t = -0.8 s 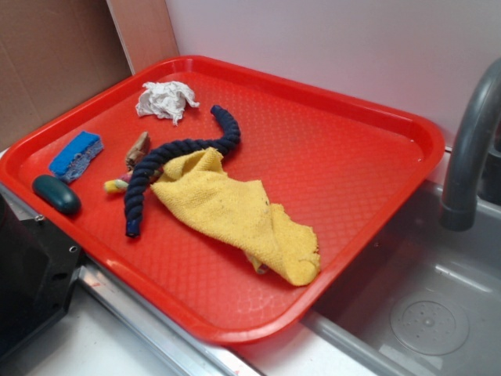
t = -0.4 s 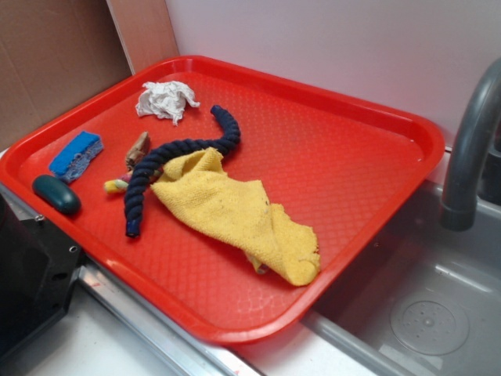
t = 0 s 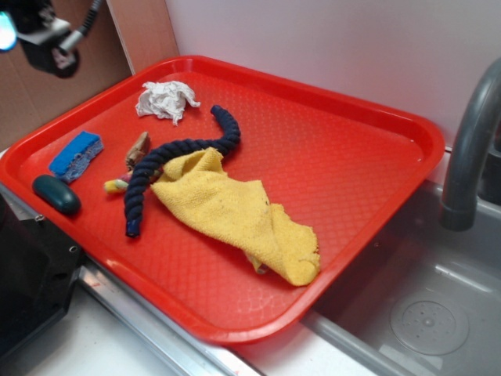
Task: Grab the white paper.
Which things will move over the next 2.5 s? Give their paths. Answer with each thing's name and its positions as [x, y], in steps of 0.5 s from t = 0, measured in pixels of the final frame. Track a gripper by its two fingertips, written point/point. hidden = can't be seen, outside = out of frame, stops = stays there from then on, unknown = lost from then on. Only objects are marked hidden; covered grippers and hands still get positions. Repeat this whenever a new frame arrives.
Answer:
crumpled white paper: [167, 100] [167, 100] [167, 100] [167, 100] [167, 100] [175, 87]
robot's right gripper: [5, 42]/[56, 58] [43, 66]/[104, 56] [44, 65]/[104, 54] [66, 78]/[122, 65] [130, 91]/[179, 80] [179, 85]/[223, 80]

